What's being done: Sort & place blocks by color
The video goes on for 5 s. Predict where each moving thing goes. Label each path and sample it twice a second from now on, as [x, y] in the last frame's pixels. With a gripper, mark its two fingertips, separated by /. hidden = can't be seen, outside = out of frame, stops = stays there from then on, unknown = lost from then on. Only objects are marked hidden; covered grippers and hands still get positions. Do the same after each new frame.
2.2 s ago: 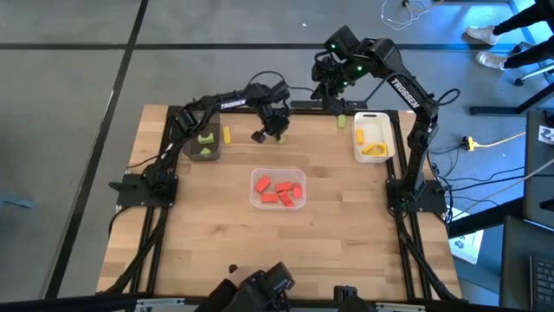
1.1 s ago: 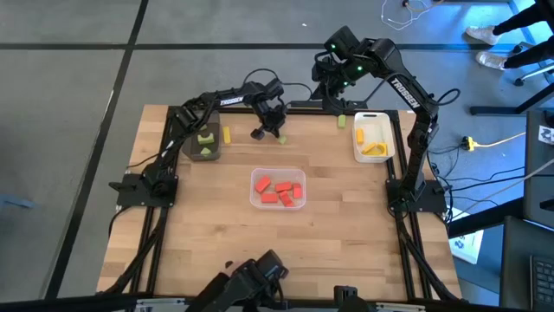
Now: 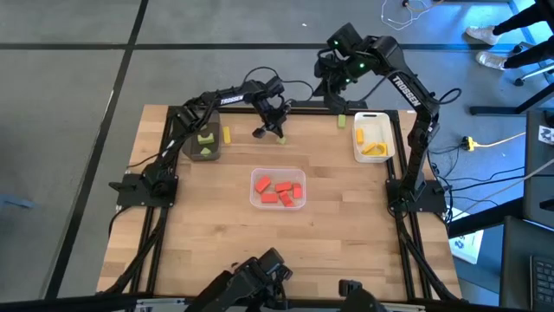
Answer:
robot's left gripper: [284, 137]/[284, 137] [278, 139]/[278, 139] [274, 120]/[274, 120] [267, 108]/[267, 108] [267, 107]/[267, 107] [267, 107]/[267, 107] [266, 107]/[266, 107] [265, 107]/[265, 107] [263, 108]/[263, 108] [256, 104]/[256, 104] [258, 119]/[258, 119]
robot's right gripper: [314, 96]/[314, 96] [314, 98]/[314, 98] [299, 106]/[299, 106] [290, 128]/[290, 128] [290, 144]/[290, 144] [288, 141]/[288, 141] [284, 138]/[284, 138] [281, 124]/[281, 124] [276, 126]/[276, 126] [283, 129]/[283, 129] [303, 107]/[303, 107]

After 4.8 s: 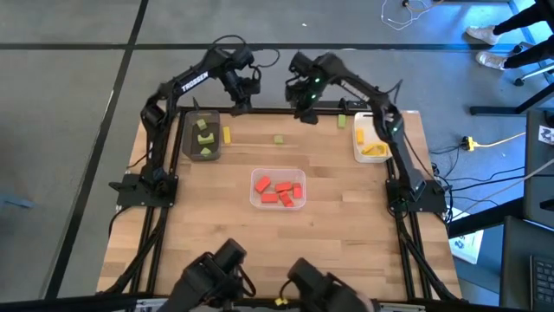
robot's left gripper: [253, 112]/[253, 112] [272, 122]/[272, 122] [274, 119]/[274, 119] [274, 119]/[274, 119] [273, 125]/[273, 125] [274, 136]/[276, 142] [279, 133]/[278, 141] [279, 132]/[279, 140] [279, 137]/[279, 144] stops
robot's right gripper: [295, 119]/[295, 119] [316, 97]/[316, 97] [322, 95]/[322, 95] [315, 86]/[315, 86] [310, 78]/[310, 78] stops

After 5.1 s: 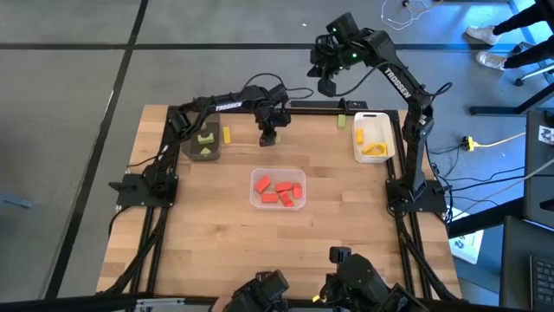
green cube block: [275, 138] hidden hidden hidden [200, 120] [201, 121] [201, 121] [202, 121] [203, 121] [208, 124] [211, 127]
robot's left gripper: [275, 137]/[275, 142] [262, 122]/[263, 126] [227, 105]/[231, 109] [201, 107]/[207, 110] [196, 125]/[202, 128] [195, 124]/[201, 128] [197, 121]/[203, 126] [198, 122]/[204, 126] [200, 120]/[205, 124] [203, 123]/[209, 127] [238, 129]/[244, 132]
robot's right gripper: [308, 76]/[308, 75] [308, 81]/[308, 80] [308, 96]/[308, 96] [310, 103]/[310, 103] stops

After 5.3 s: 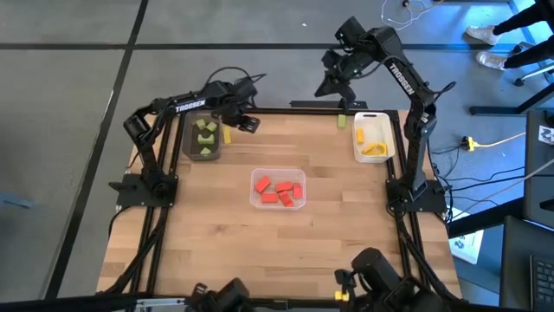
green cube block: [211, 127] [211, 127] [211, 127] [210, 127] hidden hidden hidden hidden [218, 124] [229, 123] [231, 124]
yellow rectangular block: [227, 134] [227, 134] hidden hidden hidden hidden [238, 150] [238, 150] [238, 150] [238, 150] hidden
dark grey container: [202, 135] [202, 135] [201, 135] [200, 135] [200, 135] [200, 135] [200, 135] [200, 135] [204, 132] [213, 130] [215, 131]
robot's left gripper: [239, 127]/[246, 129] [232, 132]/[238, 135] [226, 137]/[233, 140] [228, 139]/[234, 143] [243, 148]/[248, 152] [240, 140]/[248, 142] [234, 147]/[242, 149] [236, 149]/[243, 150] [234, 150]/[242, 152] [235, 151]/[242, 153] [243, 150]/[250, 153]

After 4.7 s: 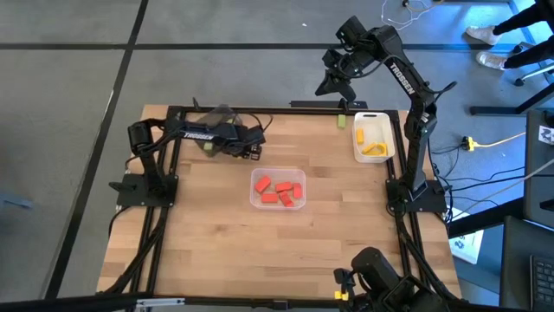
robot's left gripper: [236, 150]/[244, 152] [244, 146]/[250, 151] [239, 137]/[245, 141] [231, 129]/[237, 133] [239, 140]/[246, 142] [234, 145]/[241, 148] [234, 150]/[241, 153] [235, 155]/[240, 157] [243, 150]/[247, 152] [259, 130]/[263, 133] [274, 122]/[276, 125]

